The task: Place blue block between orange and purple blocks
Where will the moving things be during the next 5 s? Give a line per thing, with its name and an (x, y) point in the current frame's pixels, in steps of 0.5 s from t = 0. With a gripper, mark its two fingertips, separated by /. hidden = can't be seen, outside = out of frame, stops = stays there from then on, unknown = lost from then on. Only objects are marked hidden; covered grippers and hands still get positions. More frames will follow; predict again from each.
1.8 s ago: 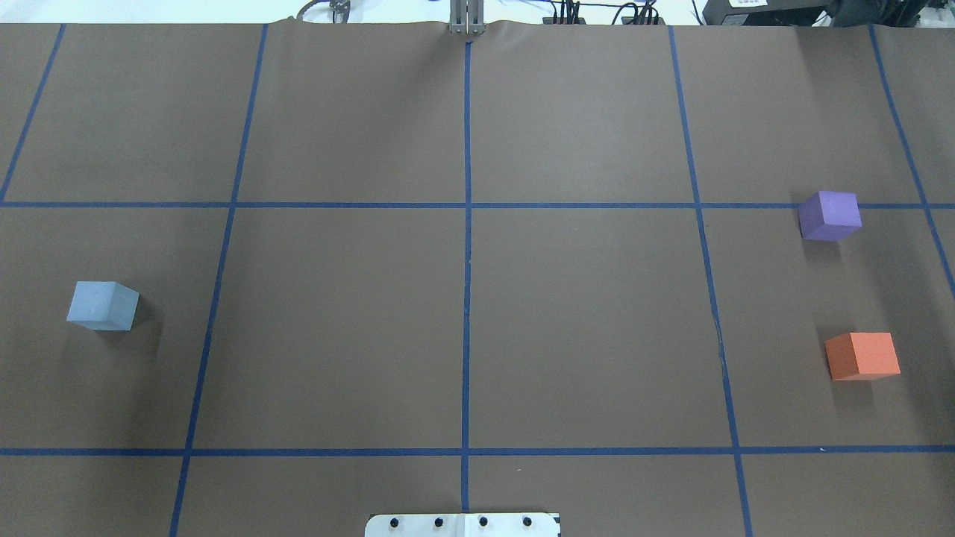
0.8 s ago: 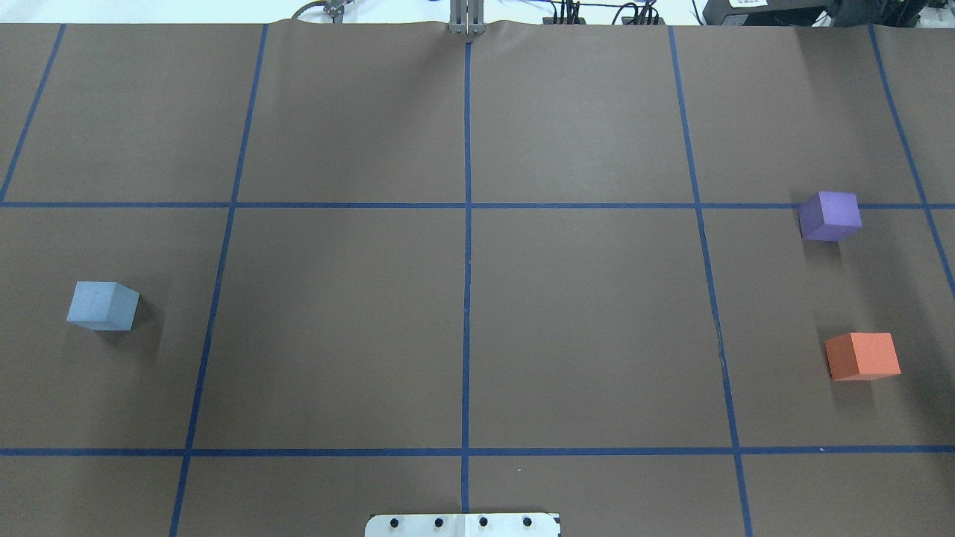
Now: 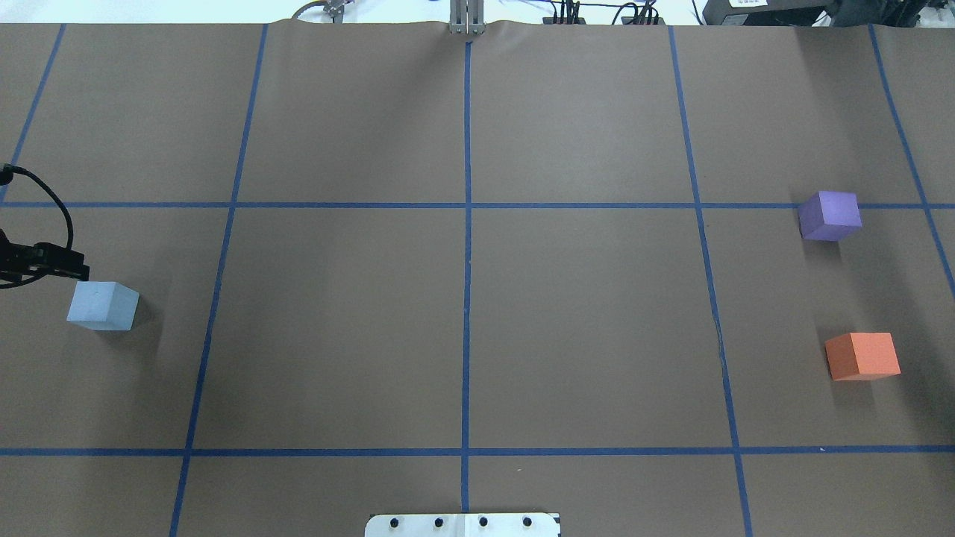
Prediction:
light blue block: (103, 306) (103, 306) (103, 306) (106, 300) (109, 294) (192, 255) (336, 233) (439, 237) (459, 254) (467, 260) (467, 261)
robot's left gripper: (10, 273)/(74, 273) (38, 289)/(99, 290) (54, 295)/(113, 297) (72, 306)/(123, 308) (70, 304)/(105, 304) (164, 247)/(200, 244) (346, 223)/(381, 220) (420, 233)/(452, 237) (442, 253)/(473, 257) (435, 256)/(488, 261) (425, 218)/(483, 218)

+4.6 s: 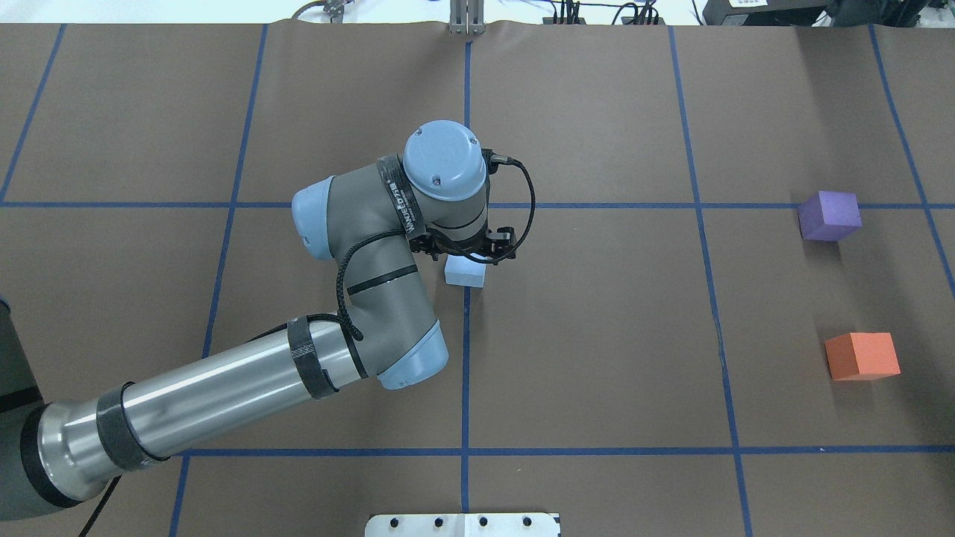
light blue block: (467, 261) (467, 261) (467, 261) (467, 261) (467, 261) (467, 261) (467, 261) (467, 261) (477, 247) (576, 212) (752, 198)
robot's left gripper: (435, 254)/(489, 259) (419, 209)/(479, 207) (321, 167)/(384, 167) (132, 150)/(195, 162) (6, 133)/(72, 152) outside/(62, 152) outside/(64, 153) stops
robot's right gripper: outside outside (800, 109)/(877, 111) (535, 159)/(605, 164) (432, 207)/(492, 211) (428, 235)/(484, 239) (435, 251)/(490, 254) (441, 261)/(491, 264) (445, 253)/(479, 255) (545, 209)/(582, 215) (726, 198)/(766, 200)

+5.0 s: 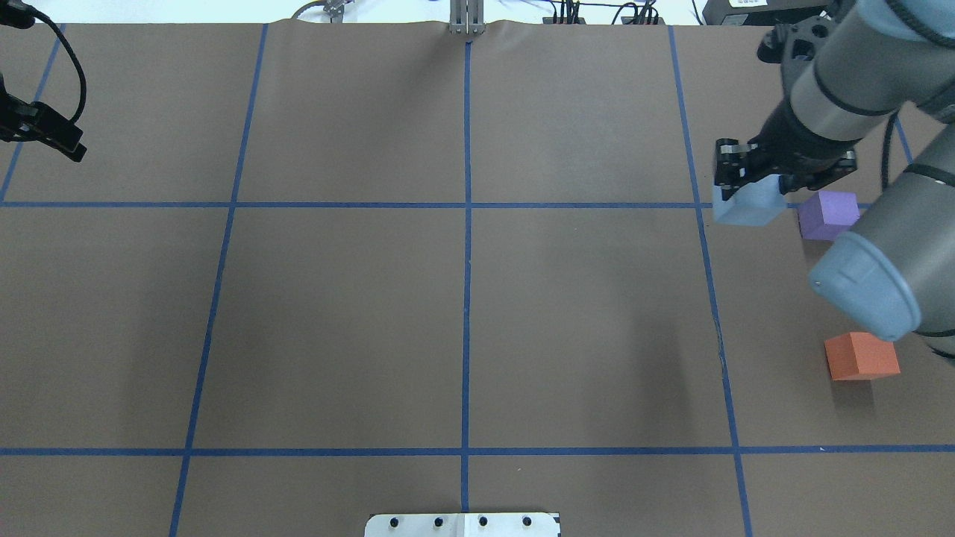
light blue block: (749, 197) (858, 233) (879, 252) (872, 265) (854, 274) (845, 280) (843, 285) stops
robot's left gripper: (4, 132)/(70, 153) (8, 135)/(73, 154) (10, 137)/(75, 156) (11, 136)/(76, 156) (12, 136)/(76, 156) (12, 136)/(77, 156) (12, 136)/(77, 156) (12, 136)/(76, 156) outside/(53, 154) outside outside
robot's right gripper: (721, 198)/(761, 200) (838, 236)/(876, 235) (859, 260)/(895, 260) (846, 268)/(880, 267) (826, 277)/(858, 276) (820, 282)/(852, 281) (818, 285)/(855, 283) (812, 274)/(870, 271) (886, 233)/(946, 230) outside outside

